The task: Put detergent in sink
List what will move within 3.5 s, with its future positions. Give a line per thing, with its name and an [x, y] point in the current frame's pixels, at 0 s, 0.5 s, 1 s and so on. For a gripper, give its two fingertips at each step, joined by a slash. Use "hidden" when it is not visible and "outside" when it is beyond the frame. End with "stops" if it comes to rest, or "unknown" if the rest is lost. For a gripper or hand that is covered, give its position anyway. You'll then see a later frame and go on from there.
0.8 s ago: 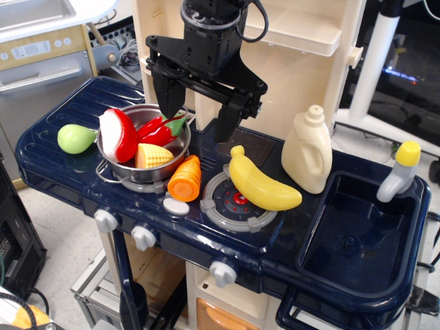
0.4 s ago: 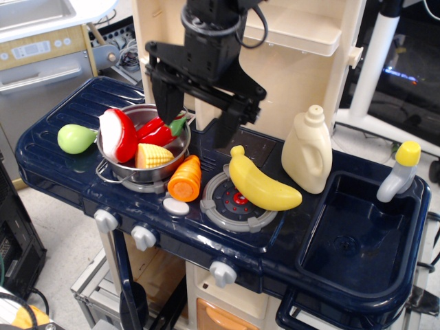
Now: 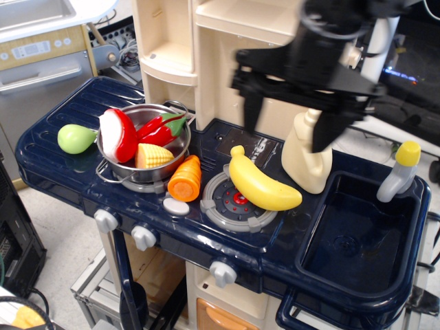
cream detergent bottle: [307, 151] [307, 151] [307, 151] [302, 150] [315, 153] [355, 173] [351, 200] [353, 221]
black robot gripper: [249, 133]/[317, 152] [265, 139]/[327, 154] [281, 145]/[336, 157] [286, 151]/[331, 160] [302, 155]/[341, 163] [342, 174]/[385, 181] [337, 203]/[382, 208] [330, 201]/[386, 209]

